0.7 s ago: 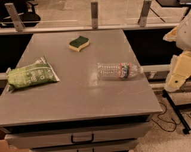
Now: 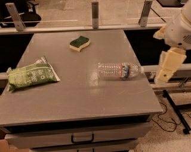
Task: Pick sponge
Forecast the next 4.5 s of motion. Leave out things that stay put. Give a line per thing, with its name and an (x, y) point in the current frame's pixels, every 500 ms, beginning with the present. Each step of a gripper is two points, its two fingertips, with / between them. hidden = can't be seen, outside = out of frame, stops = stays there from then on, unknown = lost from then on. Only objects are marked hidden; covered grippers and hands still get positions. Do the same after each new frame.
robot gripper with yellow fingers: (160, 84)/(156, 80) (130, 71)/(127, 68) (101, 58)/(98, 55) (94, 55)/(92, 53) (84, 53)/(83, 51) (75, 51)/(74, 49) (70, 51)/(69, 48) (71, 50)/(70, 47) (72, 49)/(70, 47) (73, 50)/(71, 47)

